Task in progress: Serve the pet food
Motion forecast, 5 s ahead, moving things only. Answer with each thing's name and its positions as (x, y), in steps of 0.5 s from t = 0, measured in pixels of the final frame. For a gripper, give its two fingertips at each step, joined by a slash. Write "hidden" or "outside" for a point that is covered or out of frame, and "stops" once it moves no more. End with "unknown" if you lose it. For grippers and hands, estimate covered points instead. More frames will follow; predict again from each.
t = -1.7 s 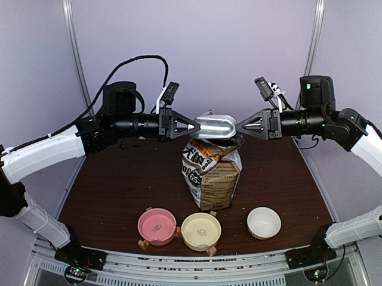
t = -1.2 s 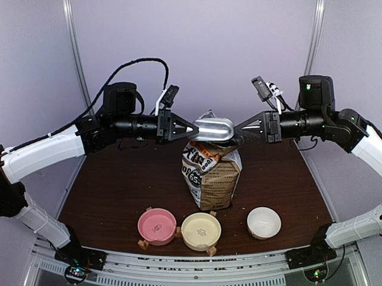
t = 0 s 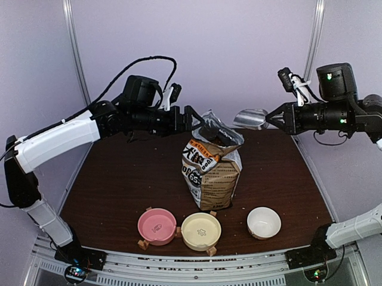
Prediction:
metal scoop: (254, 119) (241, 129) (227, 139) hidden hidden hidden (208, 138) (213, 137) (217, 138) (222, 138) (228, 131)
robot's left gripper: (185, 128)/(204, 123) (188, 130)/(208, 124) (194, 132)/(201, 131) (199, 133)/(200, 132) (201, 134)/(201, 134) (201, 134)/(201, 134) (202, 134)/(202, 134) (200, 132)/(200, 132) (198, 131)/(198, 131) stops
robot's right gripper: (267, 118)/(269, 118) (250, 130)/(252, 129) (236, 137)/(238, 136) (221, 148)/(223, 147) (215, 148)/(217, 148) (215, 146)/(216, 146) (213, 137)/(215, 137) (220, 135)/(222, 135) (226, 140)/(228, 140) (236, 139)/(237, 139) (236, 140)/(238, 140)

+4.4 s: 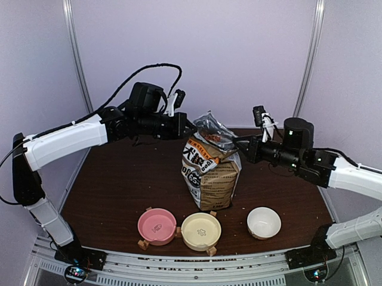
metal scoop: (221, 139) (227, 132) (233, 124) (236, 121) (219, 144) (195, 186) (182, 211) (177, 227) (173, 228) (174, 226) (176, 221)
robot's left gripper: (197, 131)/(197, 130) (196, 132)/(196, 132) (196, 132)/(196, 132) (196, 132)/(196, 132) (185, 123)/(199, 122) (127, 137)/(144, 133) (103, 154)/(120, 148) (103, 153)/(120, 148) (103, 154)/(121, 150) stops
robot's right gripper: (234, 141)/(235, 140) (236, 140)/(237, 139) (245, 135)/(246, 134) (256, 124)/(257, 123) (244, 141)/(245, 140) (219, 183)/(219, 181) (198, 213)/(199, 211) (191, 226)/(191, 224) (183, 227)/(184, 225) (182, 225)/(183, 223) (182, 219)/(182, 217)

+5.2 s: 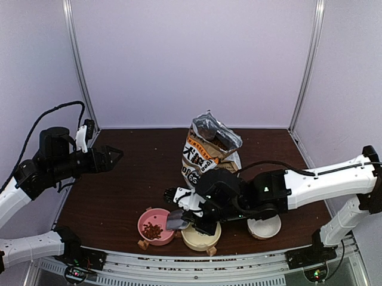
metal scoop: (178, 220) (179, 212) (210, 155) (229, 126) (229, 141) hidden hidden hidden (208, 140) (209, 136) (214, 145)
robot's right gripper: (183, 218)/(184, 216) (178, 218)/(179, 215) (196, 170)/(197, 168) (254, 111)/(255, 110) (235, 135)/(236, 134) (212, 148)/(213, 146) (209, 145)/(211, 145) (210, 145)/(211, 145) (214, 139)/(215, 138) (218, 127)/(220, 126) (220, 143)/(221, 142)

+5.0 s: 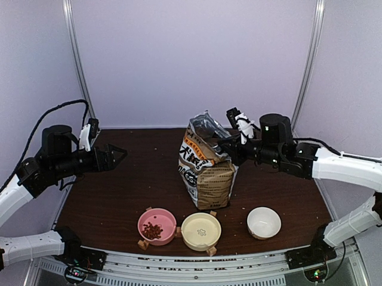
metal scoop: (214, 146) (215, 134) (225, 122) (227, 121) (204, 152) (190, 189) (177, 221) (176, 225) (177, 224) (178, 222) (180, 221)
robot's right gripper: (220, 143)/(221, 142) (231, 135)/(233, 134) (241, 127)/(243, 126) (245, 124)/(246, 123) (227, 153)/(228, 152) (201, 206)/(202, 205) (191, 222)/(192, 220) (186, 224)/(187, 223) (187, 223)/(188, 222) (188, 221)/(189, 219) (189, 219)/(190, 217)

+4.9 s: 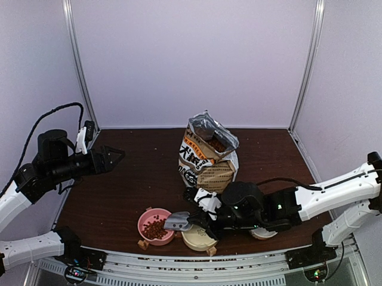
metal scoop: (180, 221) (179, 220) (179, 217) (209, 160) (226, 134) (227, 139) hidden hidden hidden (211, 140) (213, 134)
robot's right gripper: (189, 219)/(190, 218) (185, 214)/(186, 212) (184, 214)/(185, 212) (220, 147)/(222, 146) (239, 130)/(241, 129) (227, 138)/(229, 137) (209, 144)/(210, 144) (209, 144)/(210, 144) (213, 139)/(214, 139) (215, 139)/(216, 138) (219, 141)/(220, 140)

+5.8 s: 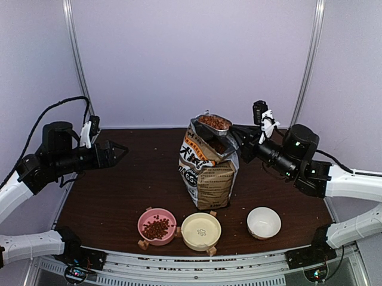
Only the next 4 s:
metal scoop: (216, 124) (220, 120) (221, 117) (214, 145) (206, 175) (201, 200) (207, 208) (214, 216) (220, 223)
robot's right gripper: (230, 129)/(231, 128) (235, 126)/(236, 125) (237, 123)/(238, 123) (223, 148)/(224, 147) (211, 189)/(212, 187) (221, 205)/(222, 203) (229, 216)/(229, 214) (232, 221)/(233, 219) (235, 226)/(236, 224)

